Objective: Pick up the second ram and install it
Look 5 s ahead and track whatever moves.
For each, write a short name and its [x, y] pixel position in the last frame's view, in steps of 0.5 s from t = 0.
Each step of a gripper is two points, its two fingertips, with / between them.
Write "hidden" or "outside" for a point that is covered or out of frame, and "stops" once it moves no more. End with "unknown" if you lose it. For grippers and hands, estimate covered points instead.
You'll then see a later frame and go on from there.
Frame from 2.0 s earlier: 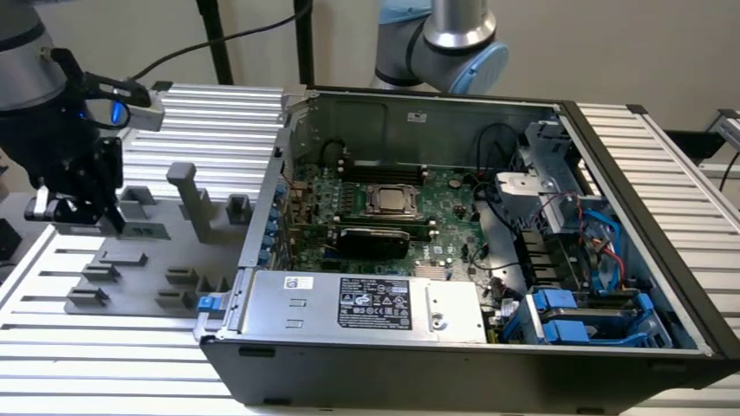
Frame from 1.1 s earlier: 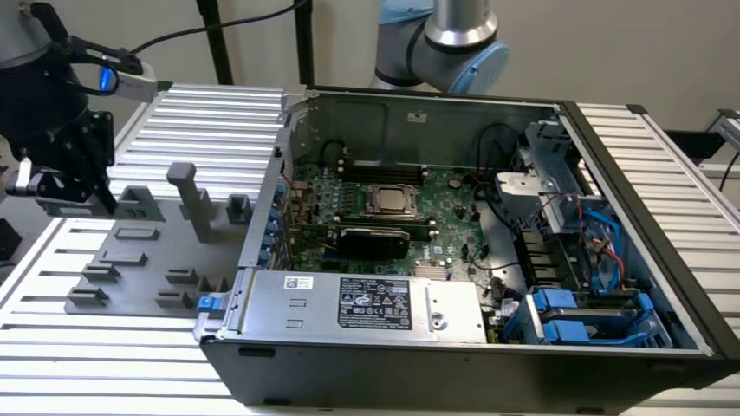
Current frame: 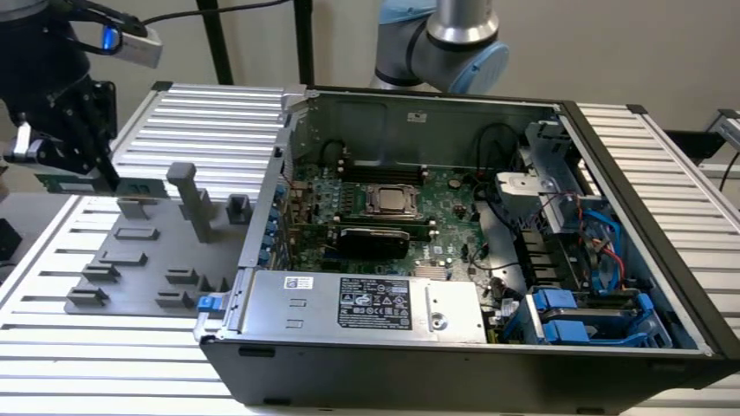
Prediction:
green RAM stick: [102, 185] [106, 174] [111, 163] [118, 154] [127, 146] [143, 140] [159, 134] [176, 129] [194, 126] [212, 123] [233, 122]
gripper: [111, 184]/[109, 186] [115, 172]/[114, 174] [121, 162]/[119, 164] [128, 152]/[126, 154] [138, 144]/[136, 146] [153, 138]/[152, 140] [170, 133]/[169, 135] [187, 128]/[186, 130] [205, 125]/[204, 127] [224, 123]/[223, 125] [244, 122]/[243, 123]

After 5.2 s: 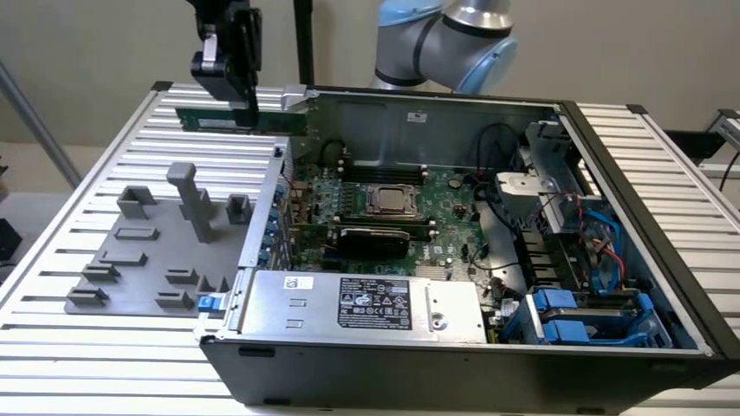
green RAM stick: [242, 121] [264, 120] [287, 119] [309, 117] [331, 117] [352, 117] [367, 117] [379, 118] [384, 122] [391, 127] [398, 133]
gripper: [253, 121]/[252, 123] [275, 120]/[274, 122] [297, 118]/[296, 120] [318, 117]/[318, 119] [339, 116]/[339, 118] [359, 116]/[359, 118] [374, 117]/[374, 118] [385, 118]/[385, 119] [389, 122]/[389, 123] [396, 127]/[396, 129] [402, 133]/[402, 135]

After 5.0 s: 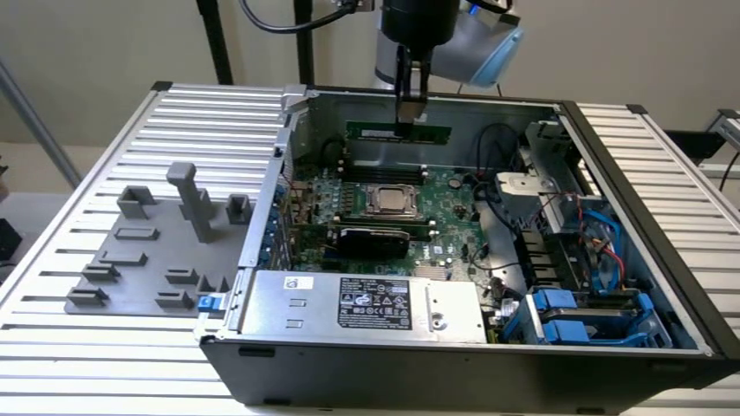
green RAM stick: [398, 133] [397, 134] [397, 136] [397, 138] [397, 139] [395, 143] [393, 149] [390, 155] [388, 161] [386, 166] [386, 172]
gripper: [402, 133]/[402, 135] [402, 134]/[402, 136] [402, 134]/[402, 136] [402, 134]/[402, 136] [401, 138]/[401, 140] [398, 144]/[398, 145] [394, 150]/[394, 151] [392, 155]/[392, 157] [391, 161]/[391, 163] [390, 167]/[390, 169] [389, 174]/[390, 175]

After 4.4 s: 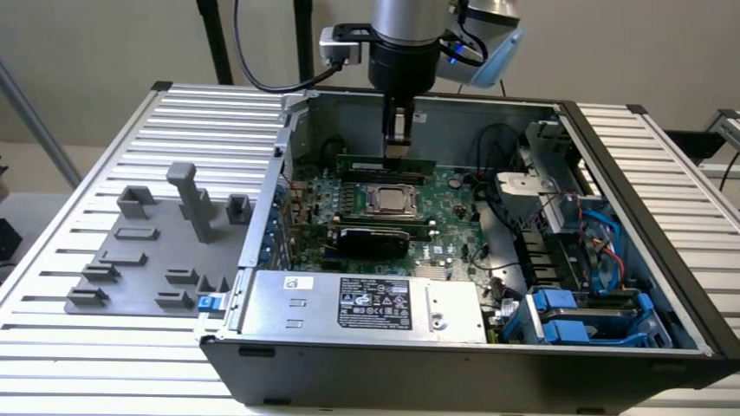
green RAM stick: [386, 165] [386, 171] [386, 177] [386, 183] [386, 188] [387, 193] [387, 198] [388, 203] [388, 207] stops
gripper: [390, 166]/[390, 168] [390, 172]/[390, 174] [389, 178]/[389, 180] [389, 184]/[389, 185] [389, 189]/[389, 190] [390, 194]/[390, 195] [393, 199]/[393, 201] [392, 204]/[392, 206] stops

